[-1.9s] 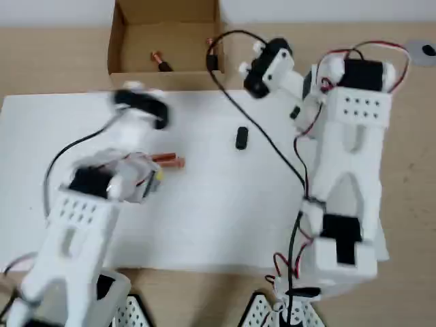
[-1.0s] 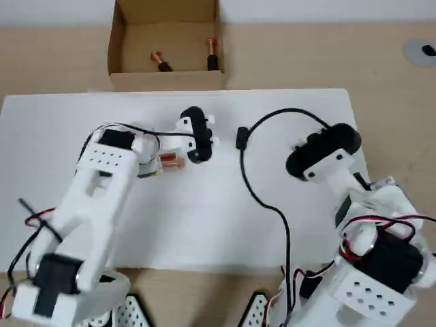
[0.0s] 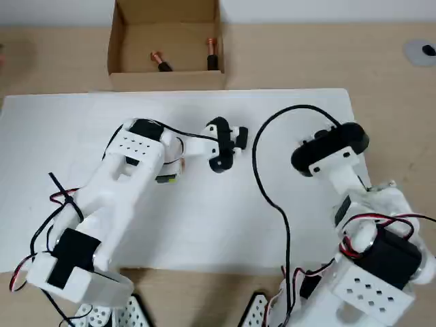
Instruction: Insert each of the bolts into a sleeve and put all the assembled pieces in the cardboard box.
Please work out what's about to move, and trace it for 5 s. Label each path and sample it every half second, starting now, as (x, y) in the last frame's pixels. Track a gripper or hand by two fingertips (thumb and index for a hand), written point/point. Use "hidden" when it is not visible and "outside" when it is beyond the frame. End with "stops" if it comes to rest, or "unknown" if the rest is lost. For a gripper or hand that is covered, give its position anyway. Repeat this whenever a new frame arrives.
left gripper: (170, 154)/(172, 180) (171, 159)/(172, 186) (172, 161)/(174, 187) (168, 148)/(172, 172) (166, 143)/(170, 166) (167, 136)/(172, 156) (168, 137)/(172, 158) (168, 140)/(173, 162) (172, 146)/(177, 169) (174, 144)/(181, 164) (173, 134)/(180, 151)
hand on the right: outside (51, 78)/(60, 69) (94, 84)/(103, 86) (99, 87)/(106, 88) (97, 87)/(105, 88) (96, 88)/(104, 89) (96, 88)/(103, 89) (89, 85)/(99, 85) (54, 72)/(78, 65) outside outside

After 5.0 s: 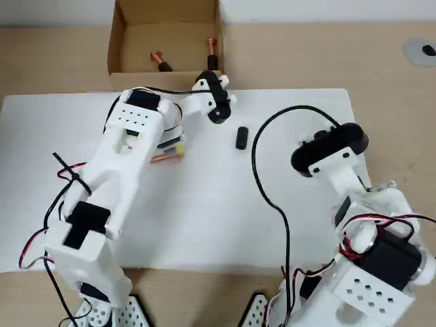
copper bolt: (159, 159) hidden hidden hidden (150, 114) (120, 112) (125, 106) (146, 106) (149, 101) (161, 104) (170, 108)
copper bolt: (151, 149) (151, 149) (151, 149) (151, 149) (151, 149) (151, 149) (141, 147) (135, 147) (135, 147) hidden hidden
black sleeve: hidden hidden hidden hidden hidden hidden hidden hidden (199, 126) (179, 136) (187, 141)
black sleeve: (242, 138) (242, 138) (242, 138) (242, 138) (242, 138) (242, 138) hidden hidden (230, 125) (230, 125) (236, 125)
left gripper: (173, 134)/(180, 151) (174, 143)/(180, 157) (175, 146)/(180, 158) (177, 149)/(181, 159) (150, 115)/(161, 119) (107, 107)/(121, 104) (107, 100)/(121, 95) (129, 98)/(142, 93) (127, 95)/(142, 89) (142, 99)/(154, 94) (153, 104)/(167, 102)
right gripper: (346, 199)/(360, 192) (346, 199)/(360, 192) (346, 199)/(360, 192) (346, 199)/(360, 192) (349, 195)/(364, 190) (341, 147)/(356, 146) (256, 127)/(270, 121) (221, 130)/(235, 124) (193, 130)/(206, 123) (173, 140)/(186, 133) (180, 144)/(194, 136)
hand on the right: outside outside outside outside (46, 72)/(61, 76) (93, 87)/(108, 85) (82, 89)/(94, 86) (60, 80)/(74, 72) (74, 84)/(92, 78) (170, 128)/(192, 129) outside
hand on the left: outside outside outside outside outside outside (1, 237)/(12, 255) (3, 230)/(22, 251) (7, 230)/(27, 233) (10, 233)/(33, 232) (6, 224)/(21, 233)

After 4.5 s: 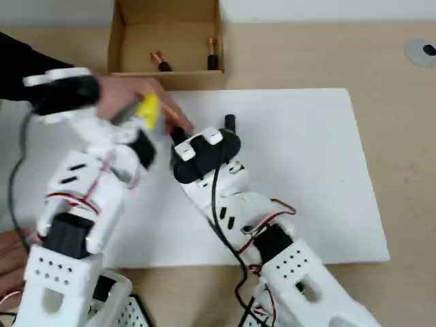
copper bolt: (161, 104) (170, 108) (179, 113) (181, 122) (179, 133) (179, 136) (182, 133) (185, 134) (187, 134) stops
black sleeve: (179, 136) (187, 141) (195, 146) (198, 149) stops
black sleeve: (230, 125) (236, 125) (241, 125) stops
left gripper: (142, 99)/(154, 94) (153, 104)/(167, 102) (165, 109)/(181, 109) (168, 118)/(184, 120) (165, 130)/(182, 134) (165, 132)/(182, 135) (168, 129)/(186, 132) (171, 129)/(188, 133) (173, 128)/(190, 132) stops
right gripper: (173, 140)/(186, 133) (180, 144)/(194, 136) (187, 148)/(202, 139) (190, 151)/(205, 141) stops
hand on the right: (170, 128)/(192, 129) outside outside outside (27, 196)/(38, 179) (37, 218)/(47, 209) (40, 230)/(52, 222) (38, 233)/(50, 233) (33, 232)/(57, 225) (28, 231)/(63, 215) (24, 234)/(61, 215)
hand on the left: (10, 233)/(33, 232) (6, 224)/(21, 233) (3, 215)/(9, 234) (8, 218)/(21, 236) (18, 231)/(50, 237) (23, 236)/(57, 238) (21, 248)/(58, 247) (18, 256)/(56, 253) (14, 251)/(57, 253) (11, 246)/(57, 254) (12, 252)/(55, 256)

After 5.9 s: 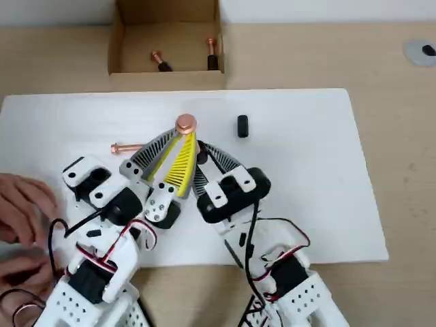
copper bolt: (189, 134) (190, 134) (191, 134) (189, 133) (187, 133) (187, 135) (187, 135) (187, 135) (200, 142) (194, 141) (188, 139)
left gripper: (177, 128)/(194, 132) (178, 129)/(195, 133) (179, 129)/(196, 134) (177, 128)/(193, 132) (173, 129)/(190, 132) (173, 131)/(190, 133) (173, 132)/(190, 134) (174, 132)/(191, 134) (188, 139)/(205, 145) (182, 138)/(199, 144) (176, 135)/(193, 141)
hand on the right: (16, 238)/(55, 215) (21, 234)/(61, 217) (25, 231)/(64, 217) (27, 229)/(64, 217) (35, 210)/(70, 193) (20, 196)/(37, 181) outside outside outside outside outside
hand on the left: (14, 262)/(50, 259) (11, 257)/(53, 248) (10, 251)/(54, 242) (12, 254)/(54, 248) (9, 256)/(59, 259) outside outside outside outside outside outside

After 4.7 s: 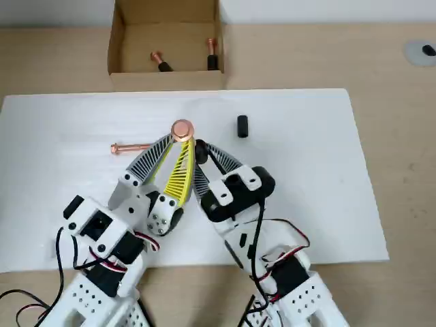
copper bolt: (186, 138) (190, 139) (194, 141) (196, 140) (196, 137) (196, 134) (198, 125) (200, 125) (203, 123) (209, 133) (211, 142)
black sleeve: (201, 152) hidden hidden hidden hidden (201, 151) (201, 151) hidden (204, 149) (208, 145) (210, 146)
left gripper: (173, 134)/(191, 140) (178, 136)/(195, 142) (182, 138)/(200, 144) (185, 138)/(202, 144) (184, 134)/(201, 140) (183, 130)/(200, 136) (187, 121)/(202, 124) (190, 121)/(204, 124) (193, 117)/(206, 121) (197, 125)/(215, 133) (201, 133)/(228, 145)
right gripper: (193, 155)/(207, 144) (194, 154)/(208, 143) (195, 154)/(208, 143) (195, 153)/(208, 142) (194, 154)/(208, 143) (194, 154)/(207, 143) (193, 154)/(207, 143) (193, 154)/(207, 143) (196, 152)/(211, 141) (200, 146)/(217, 136) (200, 146)/(219, 136)

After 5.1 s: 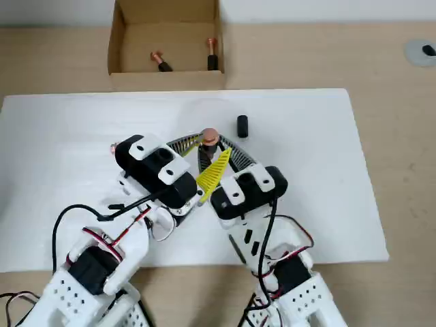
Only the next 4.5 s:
copper bolt: (211, 143) (220, 136) (230, 124) (236, 94) (233, 87) hidden hidden hidden hidden (201, 55)
black sleeve: (210, 146) (221, 140) (232, 128) (238, 100) (234, 93) hidden hidden hidden hidden (202, 62)
left gripper: (202, 134)/(230, 148) (168, 121)/(195, 130) (138, 116)/(162, 120) (127, 140)/(146, 143) (134, 153)/(152, 156) (134, 161)/(157, 166) (136, 163)/(159, 169) (136, 163)/(159, 169) (134, 162)/(155, 167) (134, 161)/(147, 164)
right gripper: (200, 146)/(219, 136) (211, 139)/(230, 128) (221, 127)/(240, 116) (228, 102)/(246, 93) (221, 86)/(236, 80) (193, 37)/(206, 31) (176, 45)/(189, 37) (174, 42)/(204, 27) (189, 33)/(216, 22) (216, 18)/(244, 6)
hand on the right: outside outside (154, 30)/(168, 23) outside outside outside outside outside outside (8, 17)/(18, 8)

